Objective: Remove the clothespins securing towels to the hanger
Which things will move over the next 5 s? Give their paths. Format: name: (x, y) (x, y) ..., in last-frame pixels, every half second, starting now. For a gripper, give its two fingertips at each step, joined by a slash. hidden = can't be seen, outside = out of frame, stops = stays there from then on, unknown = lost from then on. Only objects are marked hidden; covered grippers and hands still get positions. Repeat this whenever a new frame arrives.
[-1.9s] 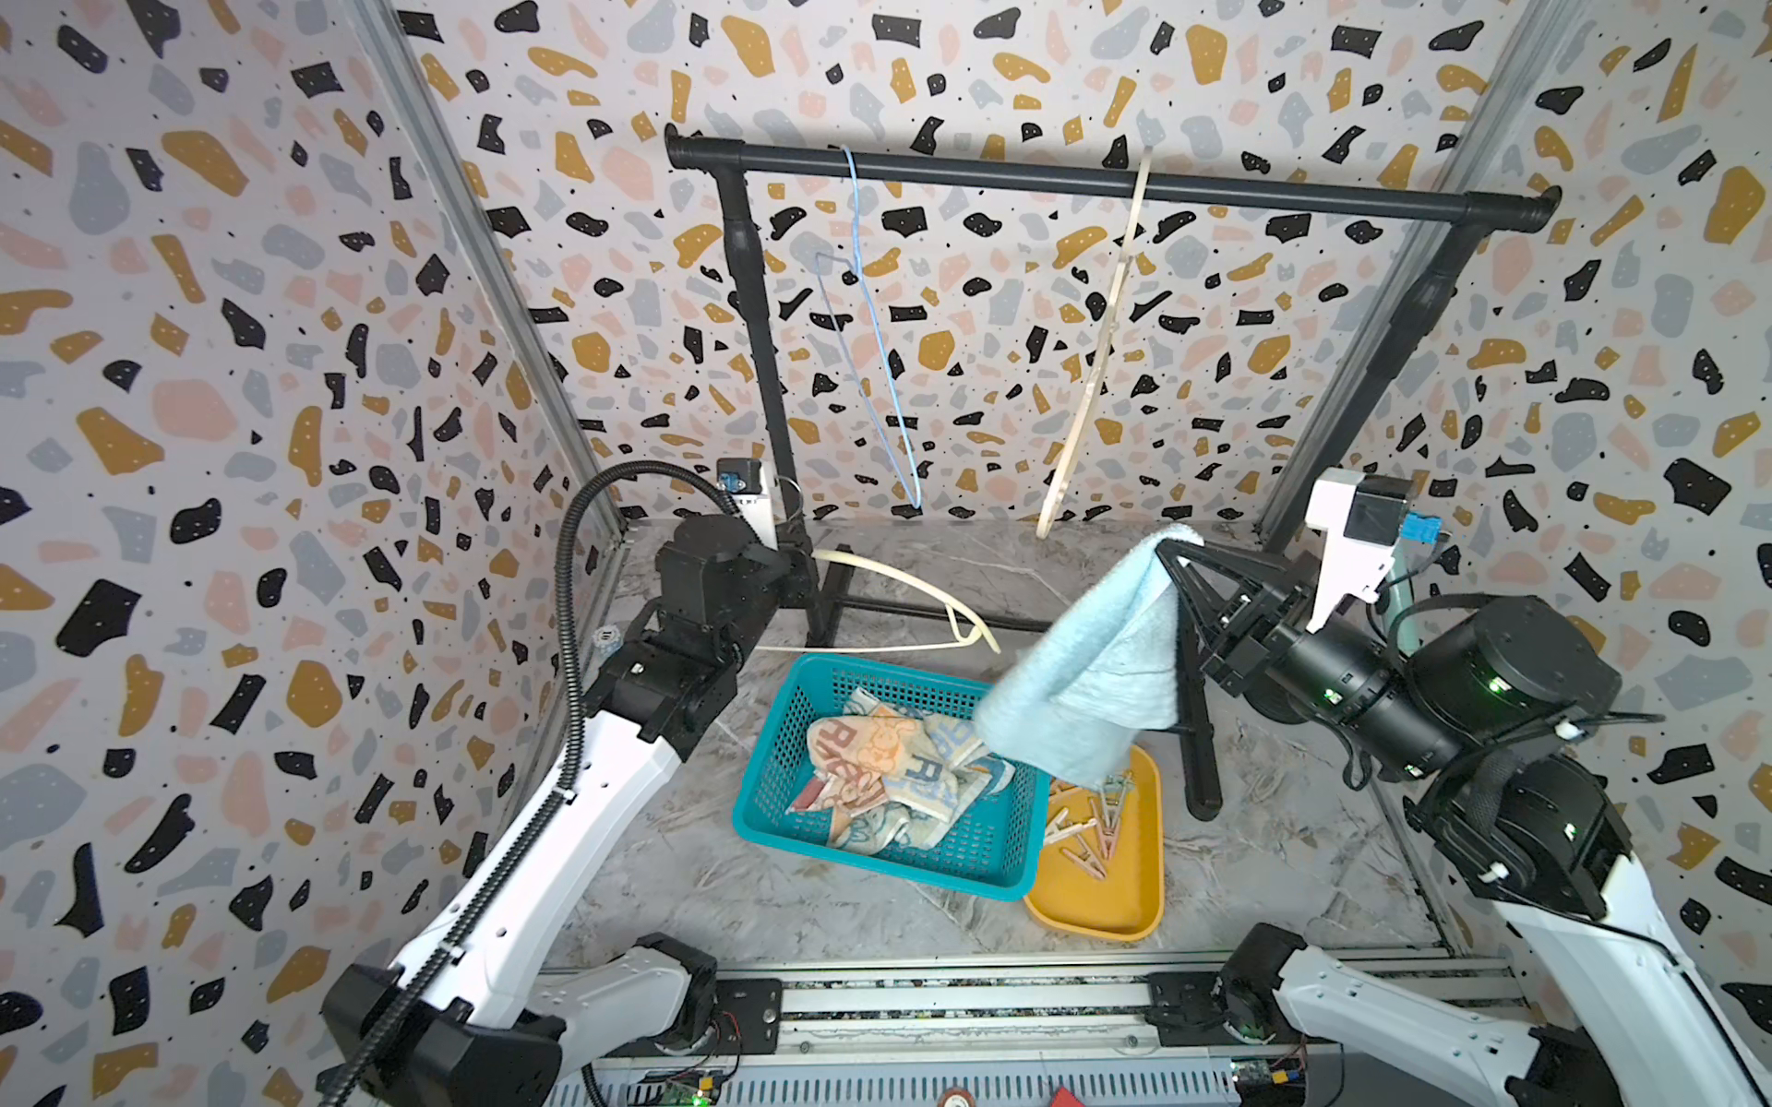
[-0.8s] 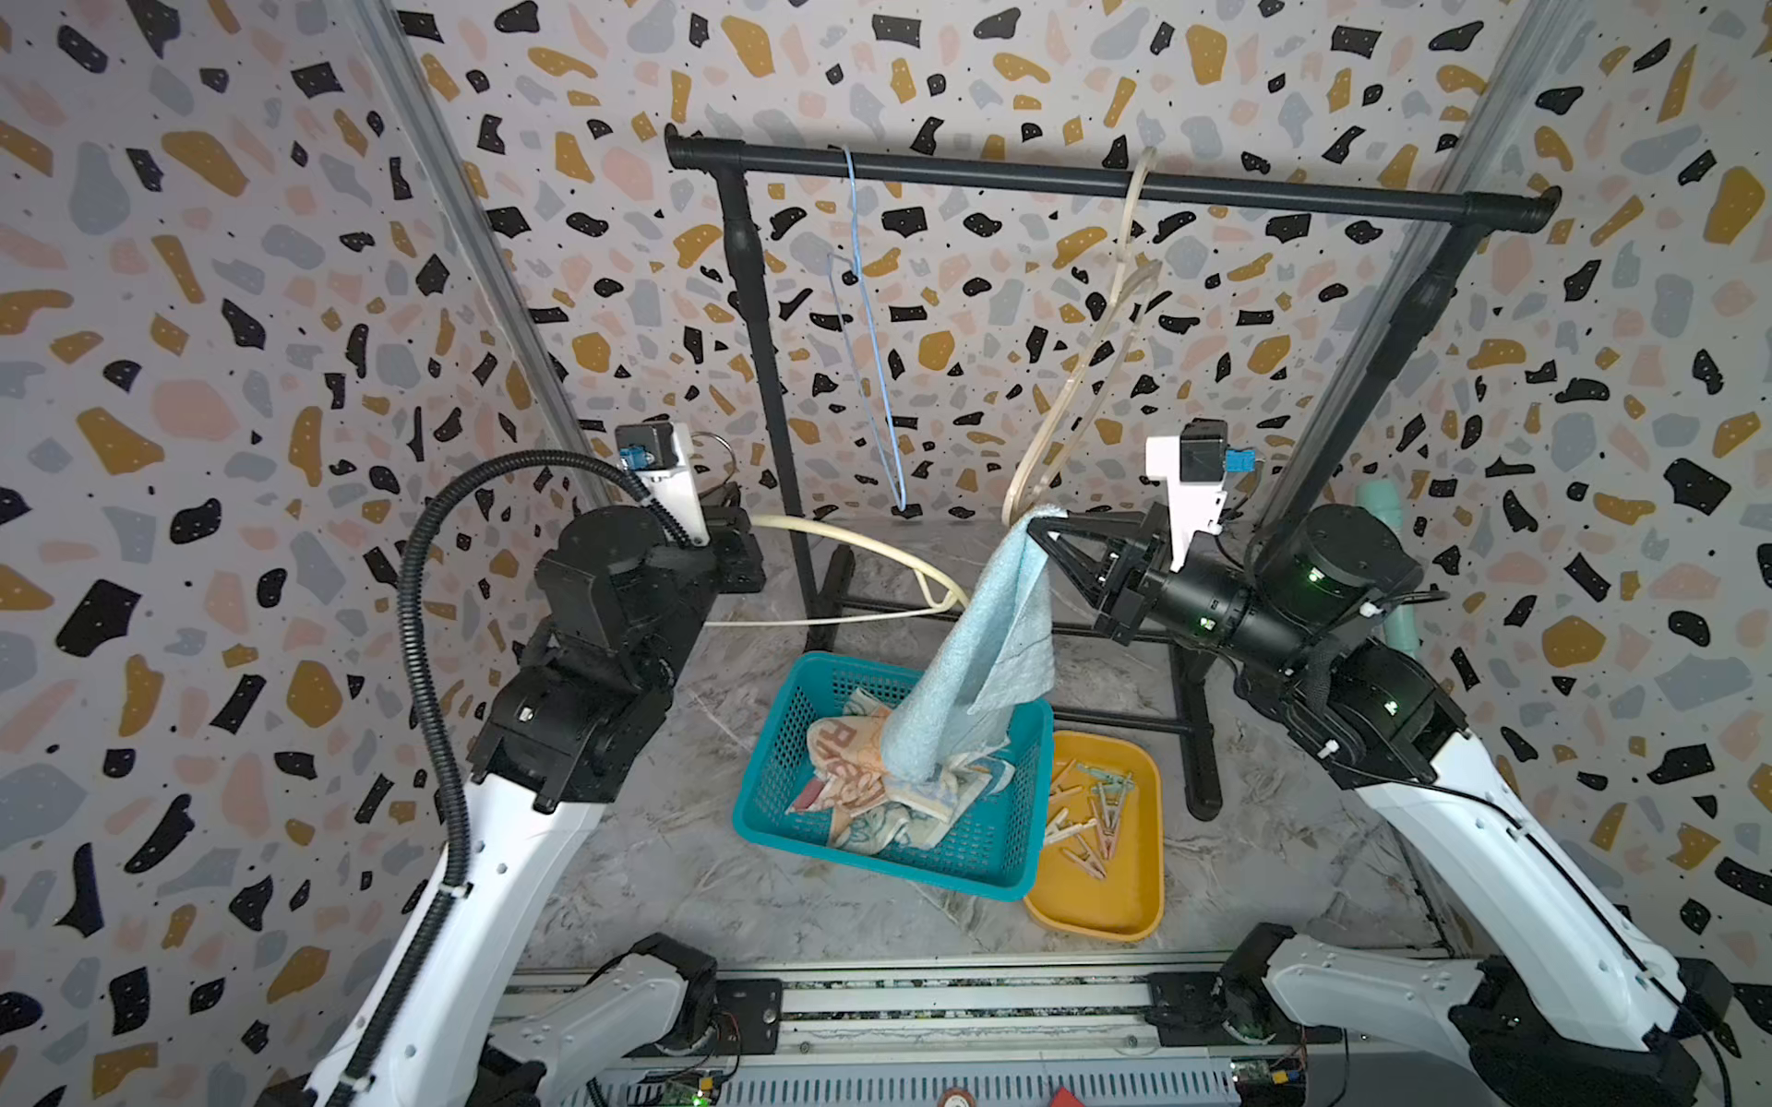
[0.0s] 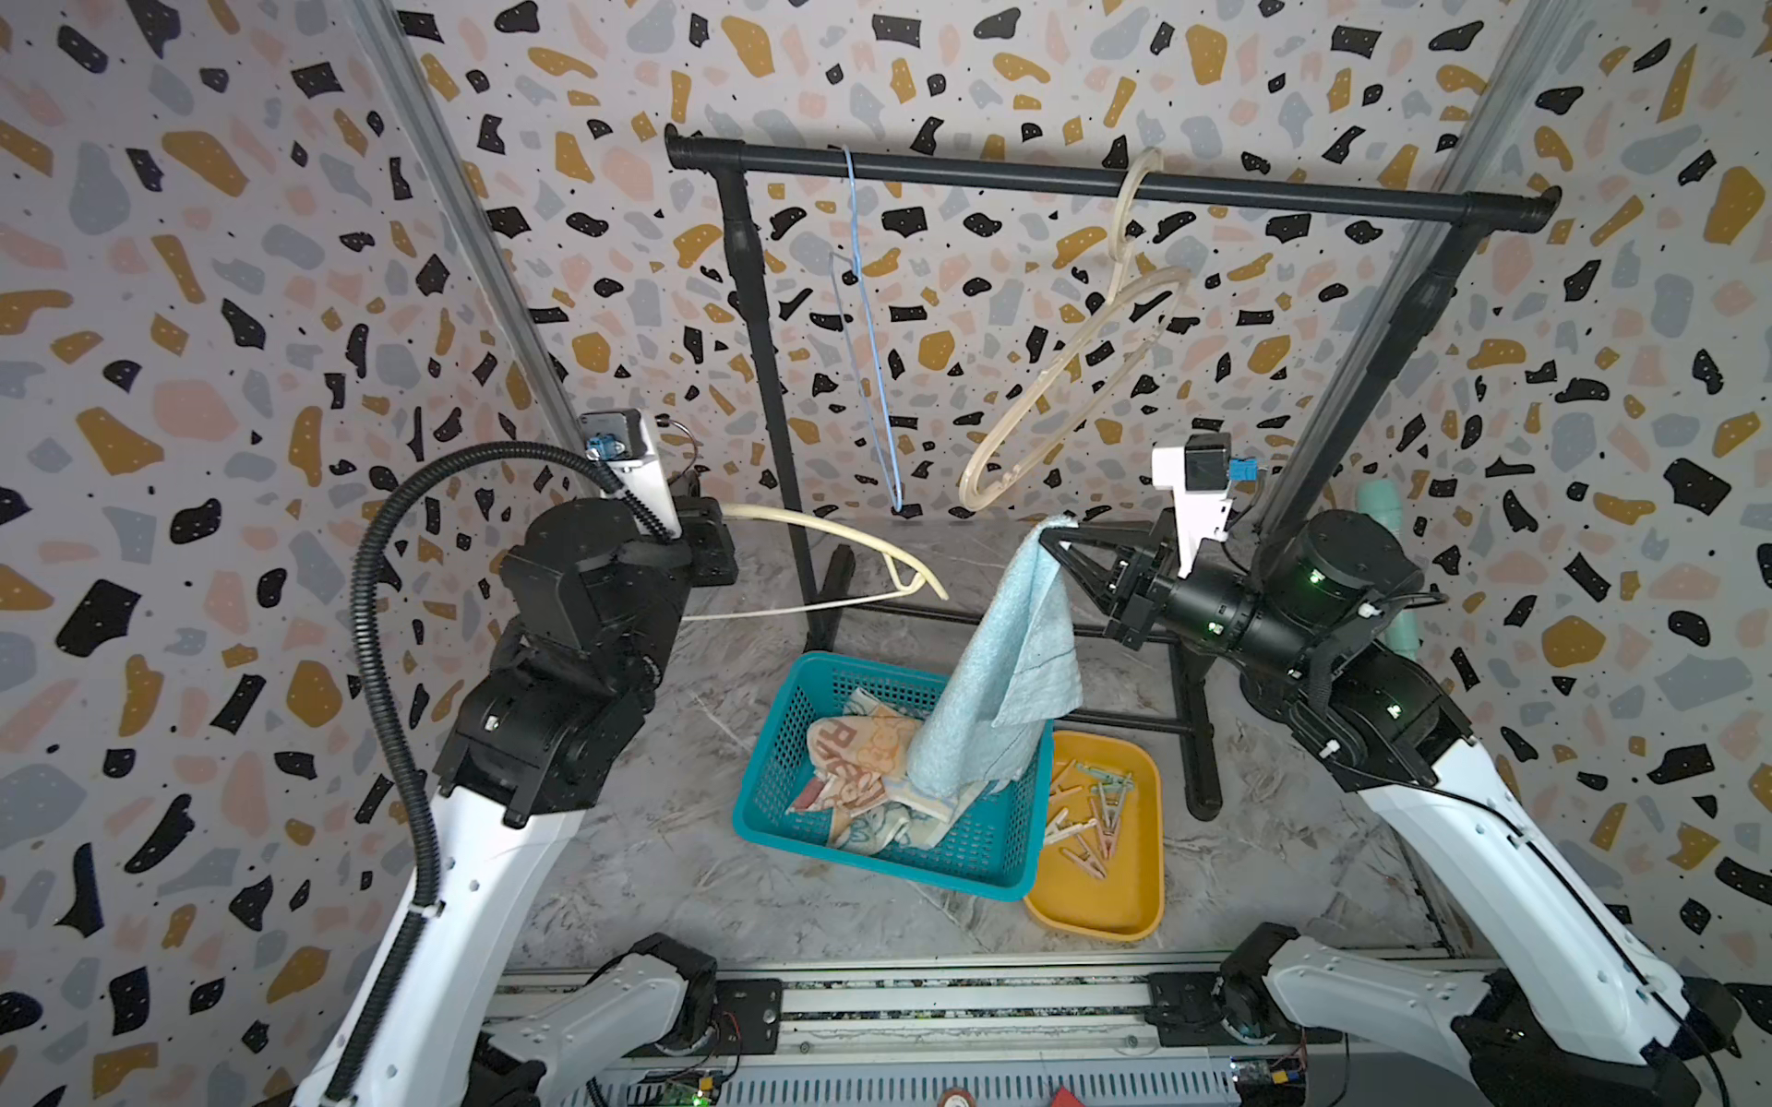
light blue towel: (1002, 681) (983, 702) (963, 722) (959, 735) (953, 747) (944, 758) (936, 767) (922, 780) stops
cream hanger with metal hook: (736, 556) (728, 552) (720, 548) (726, 551) (732, 554) (736, 556) (745, 559) (750, 562) (756, 567) (770, 583) (784, 598)
robot's left gripper: (687, 479)/(690, 478) (673, 467)/(676, 467) (679, 468)/(682, 468) (688, 468)/(691, 468) (697, 471)/(699, 471) (706, 475)/(709, 475) (715, 480)/(718, 480) (720, 482)/(723, 482) (729, 485)/(732, 485) (747, 500)/(750, 500) (761, 515)/(764, 516)
robot's right gripper: (1044, 530)/(1045, 530) (1014, 563)/(1015, 562) (1002, 594)/(1003, 593) (977, 624)/(977, 623) (957, 648)/(958, 647) (918, 679)/(919, 678) (886, 702)/(887, 701) (856, 741)/(857, 740) (847, 767)/(848, 767) (846, 755)/(868, 739) (938, 718)/(959, 705)

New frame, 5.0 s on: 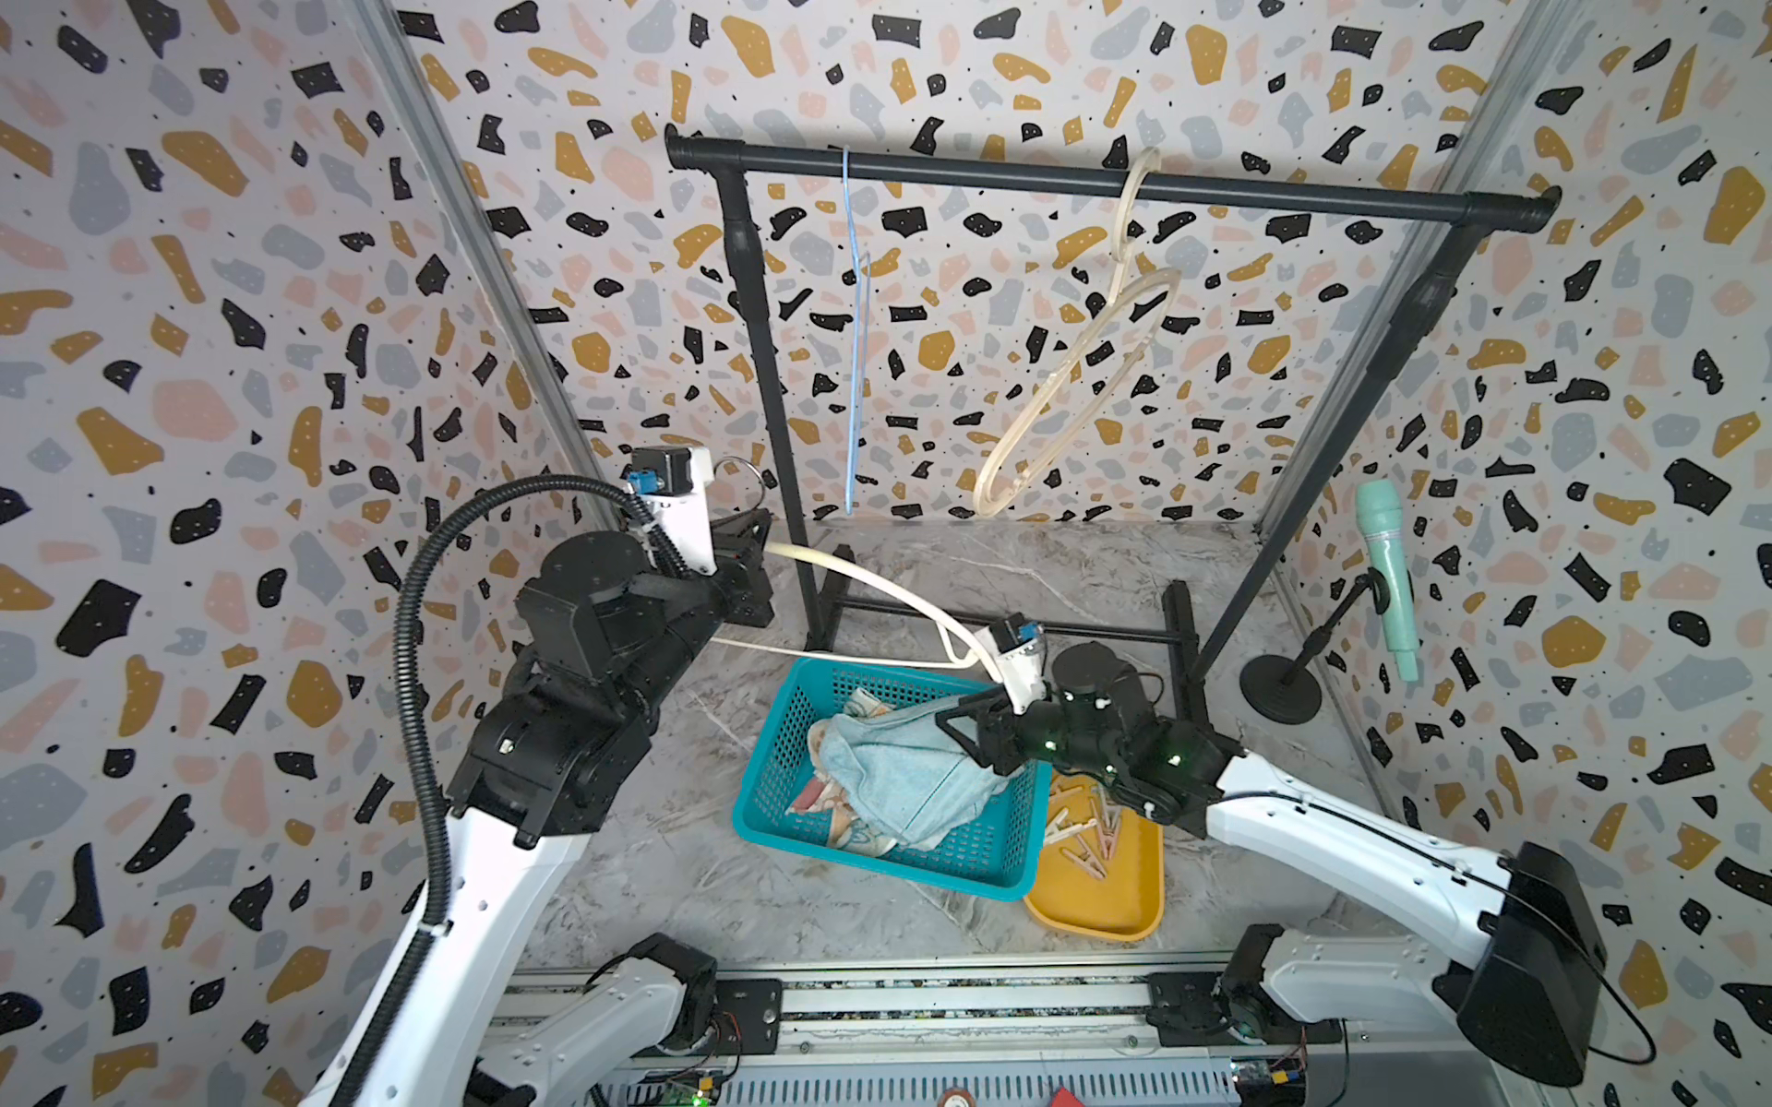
cream hanger with metal hook: (784, 598) (795, 617) (803, 623) (805, 623) (806, 623) (806, 623) (806, 616) (815, 632) (801, 643) (820, 622) (847, 593)
robot's left gripper: (761, 515)/(764, 516) (779, 538)/(781, 538) (793, 542)/(795, 542) (796, 543)/(798, 543) (796, 541)/(798, 541) (796, 541)/(798, 541) (797, 541)/(800, 542) (761, 530)/(824, 542) (713, 530)/(793, 545) (713, 540)/(799, 556) (718, 555)/(801, 580)
robot's right gripper: (938, 718)/(959, 705) (1020, 691)/(1034, 666) (966, 750)/(970, 700) (949, 712)/(965, 664) (944, 698)/(965, 654) (934, 697)/(947, 669) (935, 681)/(940, 673) (934, 686)/(938, 679) (934, 692)/(937, 685) (959, 665)/(962, 658) (988, 659)/(992, 651)

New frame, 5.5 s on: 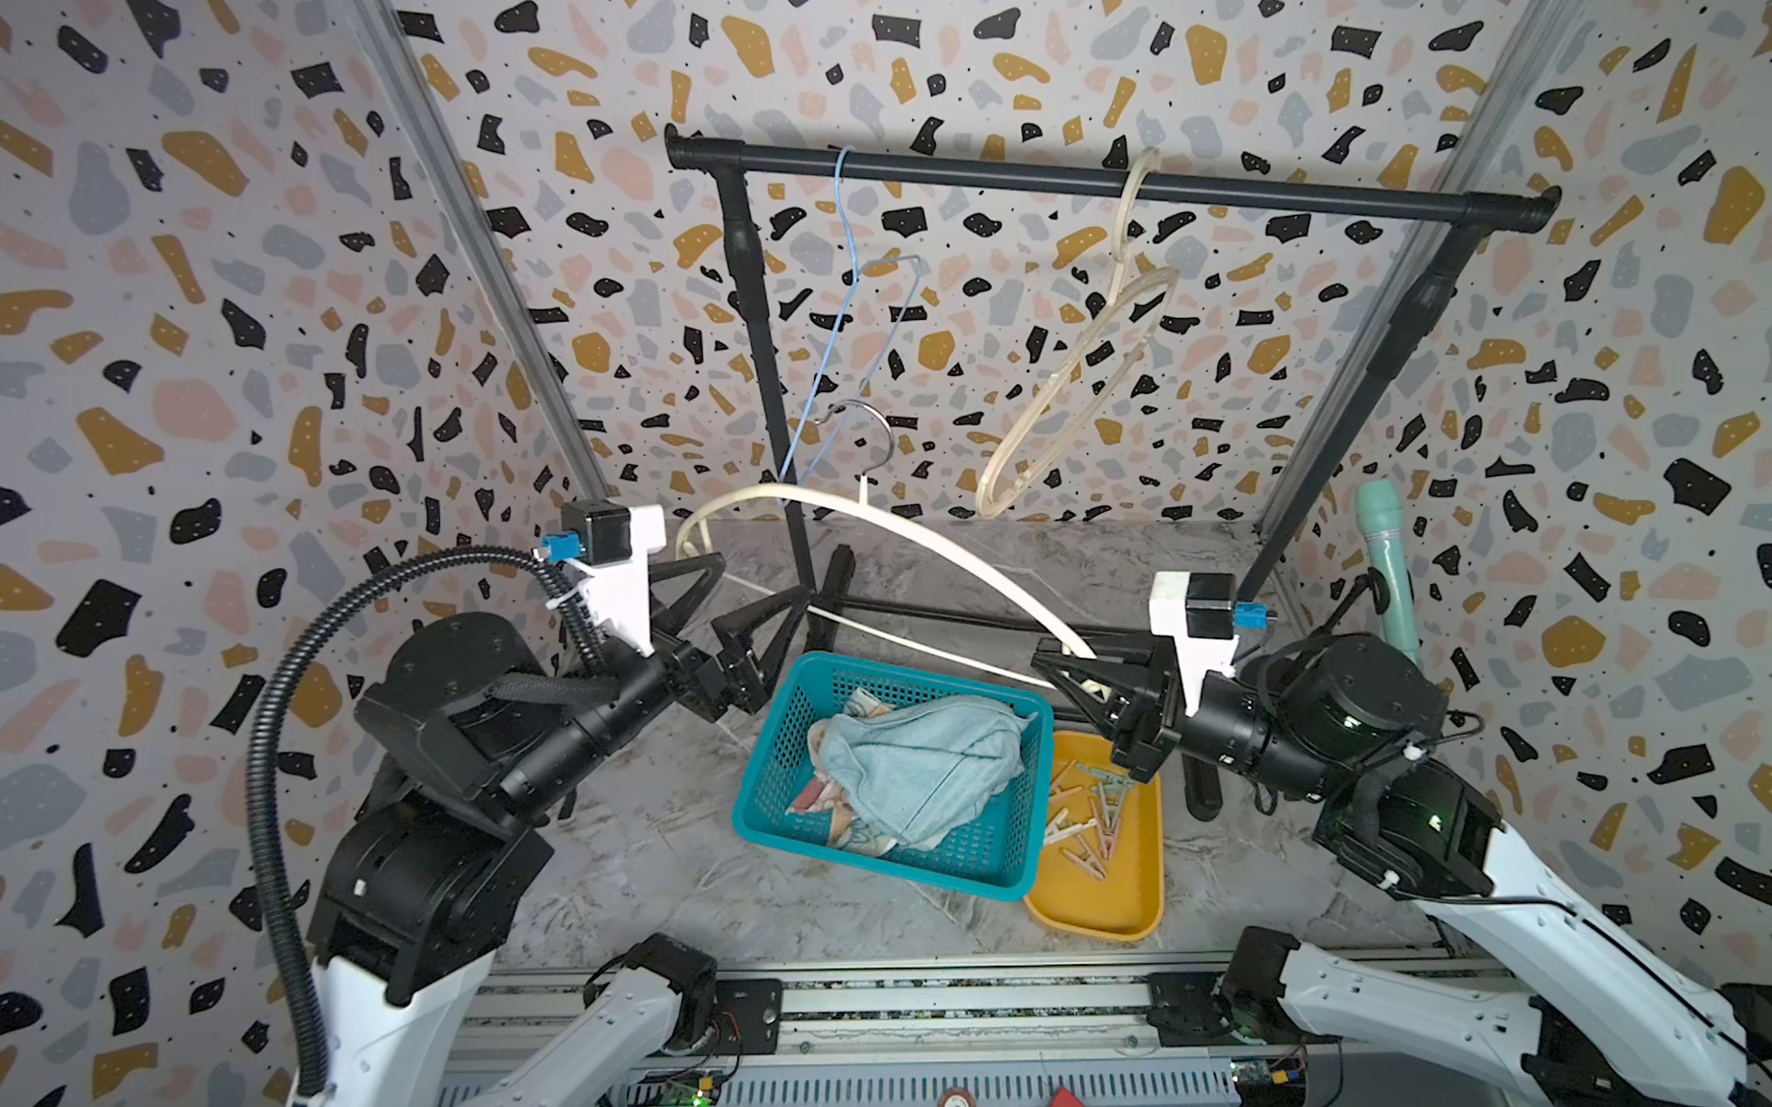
cream hanger with metal hook: (875, 565) (985, 497) (1118, 431) (1251, 403) (1315, 401) (1332, 406) (1336, 402) (1283, 395) (1281, 381) (1265, 362) (1258, 349)
robot's left gripper: (728, 557)/(807, 590) (728, 550)/(807, 584) (735, 550)/(813, 584) (744, 542)/(821, 574) (754, 542)/(828, 572) stops
robot's right gripper: (1035, 654)/(1038, 645) (1126, 631)/(1130, 623) (1260, 610)/(1265, 602) (1352, 614)/(1358, 607) (1390, 606)/(1396, 601) (1408, 606)/(1415, 602) (1423, 600)/(1431, 597) (1312, 550)/(1322, 549) (1316, 518)/(1326, 518) (1283, 491)/(1295, 491) (1265, 465)/(1276, 466)

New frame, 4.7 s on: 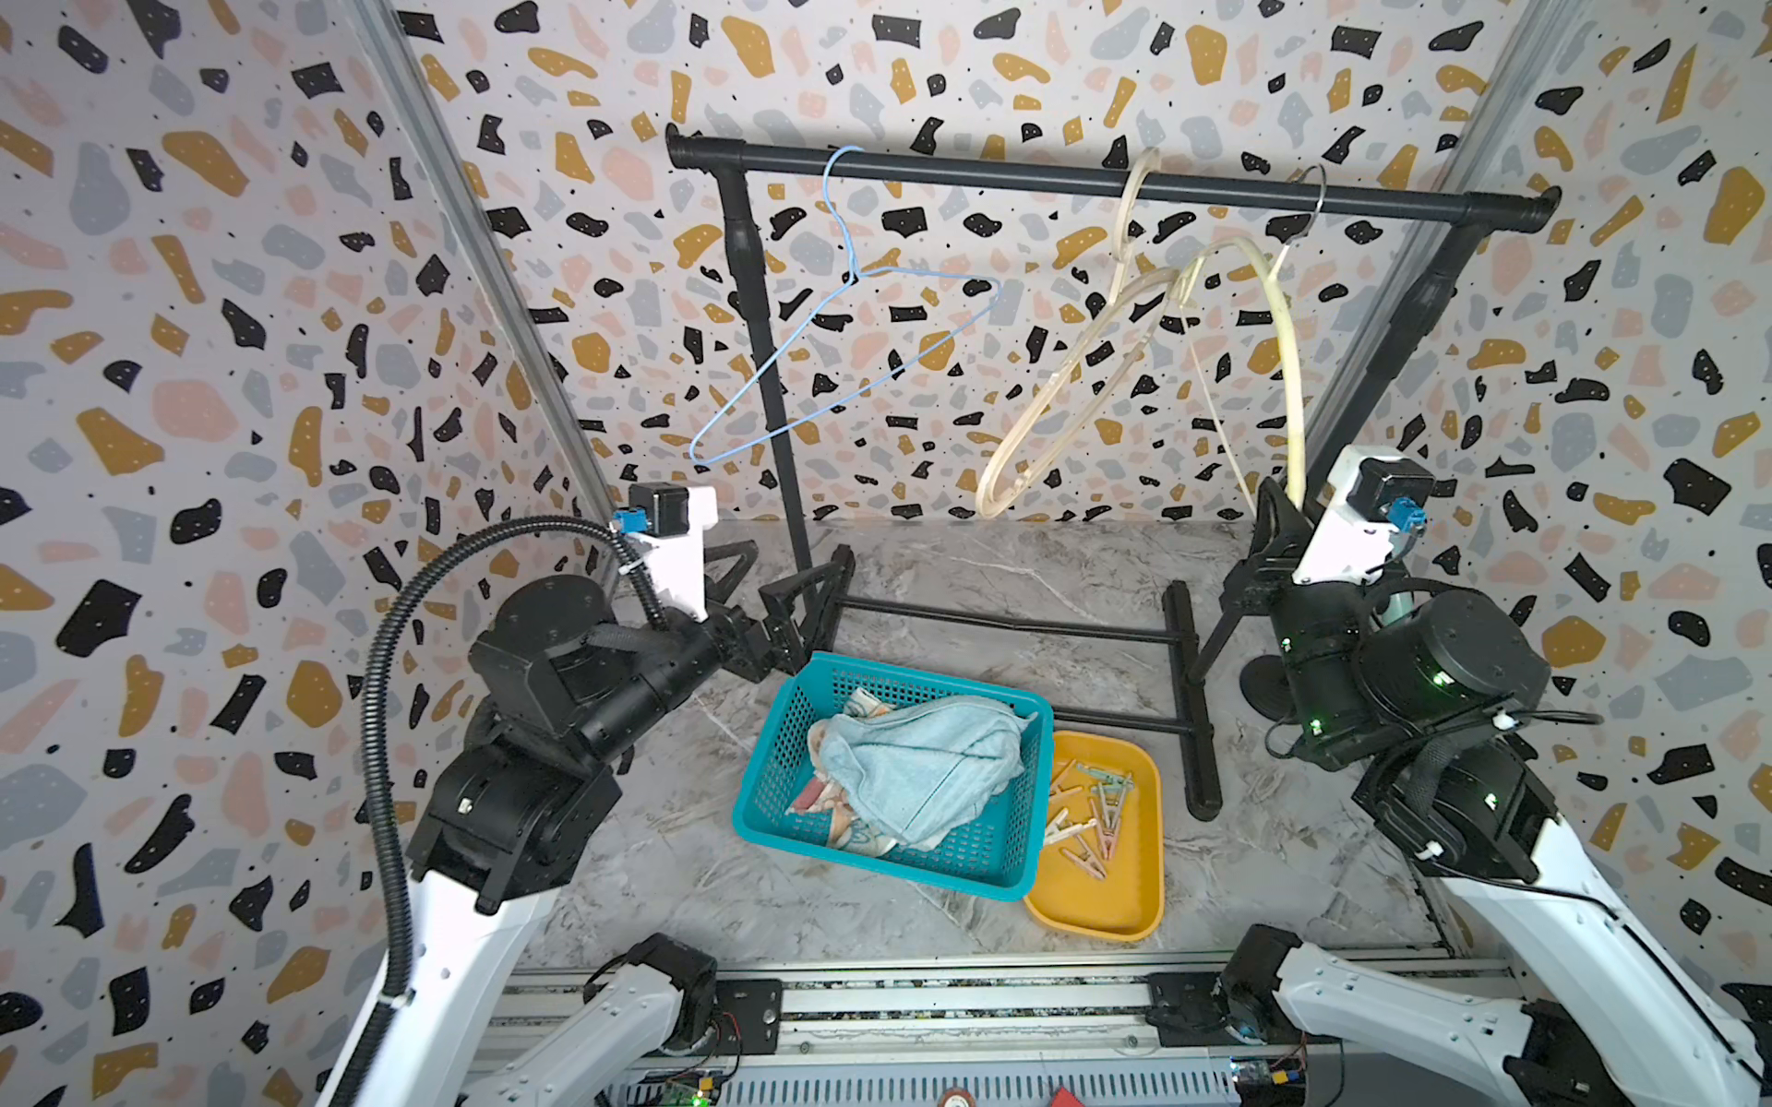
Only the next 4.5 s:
robot's left gripper: (758, 546)/(834, 569) (763, 551)/(839, 574) (770, 555)/(844, 576) (770, 554)/(845, 574) (752, 562)/(832, 572) (737, 577)/(818, 580) (716, 630)/(797, 628) (667, 687)/(744, 670) (645, 668)/(721, 651) (658, 712)/(731, 697)
robot's right gripper: (1263, 481)/(1274, 481) (1271, 460)/(1281, 461) (1271, 457)/(1281, 458) (1221, 485)/(1264, 485) (1182, 541)/(1240, 538) (1150, 617)/(1204, 612) (1185, 655)/(1237, 662) (1188, 680)/(1249, 691) (1156, 688)/(1218, 690) (1148, 682)/(1216, 681)

